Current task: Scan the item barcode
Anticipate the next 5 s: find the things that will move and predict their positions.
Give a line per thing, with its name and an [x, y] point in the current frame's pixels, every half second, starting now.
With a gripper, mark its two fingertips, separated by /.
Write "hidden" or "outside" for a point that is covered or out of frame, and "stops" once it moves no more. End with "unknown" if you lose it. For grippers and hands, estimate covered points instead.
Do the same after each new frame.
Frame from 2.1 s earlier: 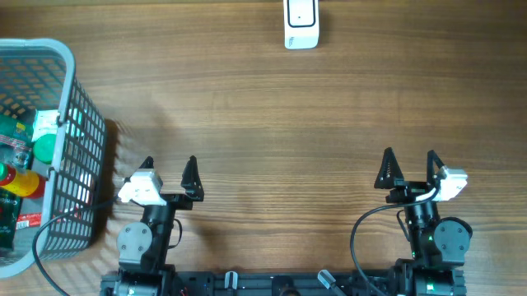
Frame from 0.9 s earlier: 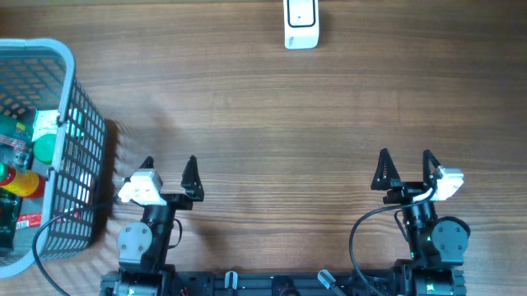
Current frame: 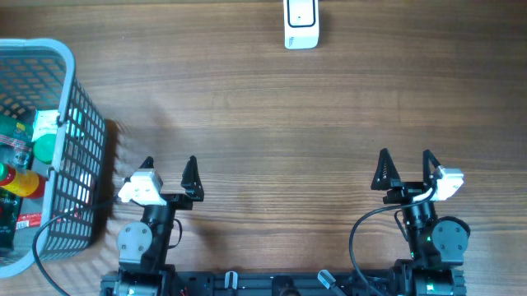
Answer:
robot's left gripper: [152, 157]/[192, 157] [152, 157]/[192, 157] [151, 153]/[192, 154] [147, 144]/[192, 145] [145, 147]/[188, 135] [64, 143]/[110, 107] outside/[24, 145] outside/[12, 162] outside outside [4, 190]/[12, 158]

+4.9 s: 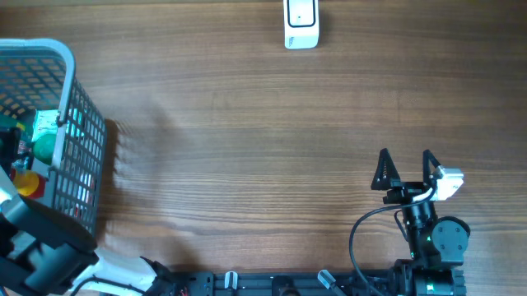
red sauce bottle with yellow label and green cap: [22, 182] [22, 180] [6, 105] [173, 82] [243, 104] [252, 112] [248, 122] stops
robot's left gripper: outside/[8, 151] [4, 182]/[10, 164] outside [160, 72]/[179, 63] [239, 97]/[258, 100] [238, 109]/[257, 108] [201, 87]/[248, 80] outside [37, 172]/[59, 135] [37, 170]/[59, 132] [22, 177]/[46, 136]

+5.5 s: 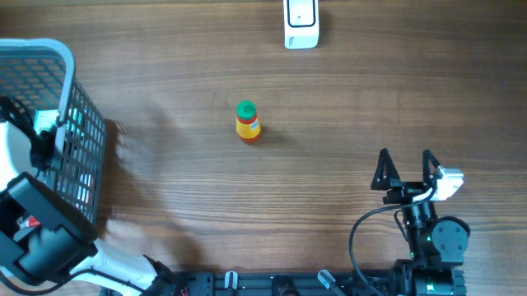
small jar with green lid: hidden hidden [12, 144] [66, 110] hidden [288, 143] stops
robot's left gripper: [58, 186]/[77, 149] [49, 188]/[67, 151] [50, 186]/[63, 161] [6, 115]/[18, 82] [219, 105]/[248, 100] [277, 138]/[302, 145] [278, 129]/[316, 141] [246, 108]/[294, 121] [163, 94]/[218, 92] outside/[29, 81] [28, 193]/[37, 147]

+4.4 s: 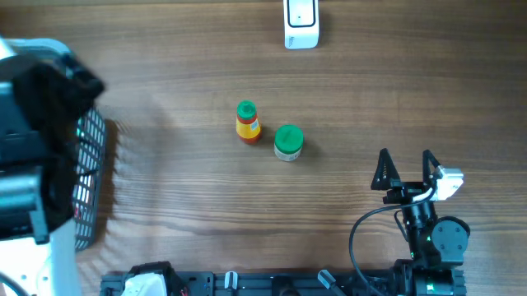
small red and white packet: [82, 188] [82, 188] [82, 188] [82, 188] [82, 188] hidden hidden hidden hidden hidden [257, 159]
robot's left gripper: [26, 105]/[71, 63] [9, 190]/[18, 141] [61, 205]/[73, 164] [83, 207]/[91, 168] [87, 196]/[91, 182] [26, 149]/[27, 147] [111, 95]/[112, 94] [237, 149]/[238, 148] [246, 169]/[263, 155] [224, 167]/[259, 144] [144, 153]/[178, 122]

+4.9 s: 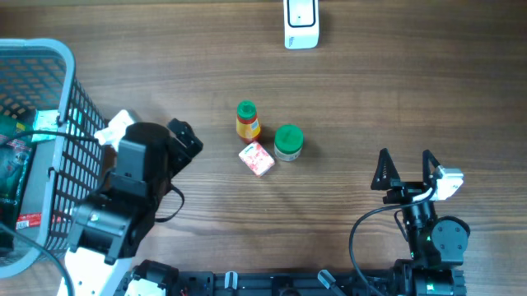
red stick sachet: [47, 218] hidden hidden [47, 218] [47, 218] hidden hidden hidden [30, 116] [102, 128] [174, 141]
robot's left gripper: [154, 156]/[187, 126] [91, 135]/[128, 96] [60, 130]/[94, 85] outside/[8, 77] outside [50, 224]/[52, 189] [68, 213]/[68, 212] [33, 194]/[33, 193] [60, 121]/[60, 120] [215, 140]/[216, 140] [239, 164]/[245, 159]

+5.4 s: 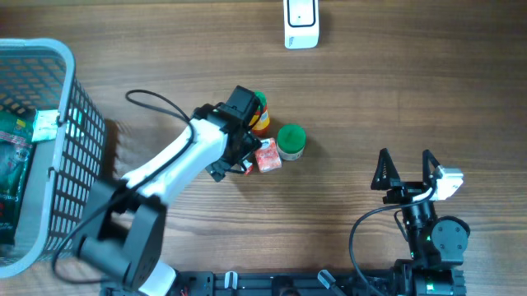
mint green soft pack: [56, 124] [56, 124] [56, 124] [56, 124] [56, 124] [51, 125] [38, 122] hidden hidden hidden hidden
dark green foil pouch: [10, 176] [10, 176] [10, 176] [10, 176] [12, 178] [25, 180] [34, 178] stops
robot's left gripper: [221, 170]/[247, 149] [182, 145]/[219, 117] [13, 141]/[31, 85] [34, 156]/[34, 128] [62, 141]/[63, 123] [65, 137]/[65, 137] [16, 114]/[16, 114] [10, 142]/[13, 89] [35, 179]/outside [82, 185]/[58, 165] [46, 178]/[34, 169]

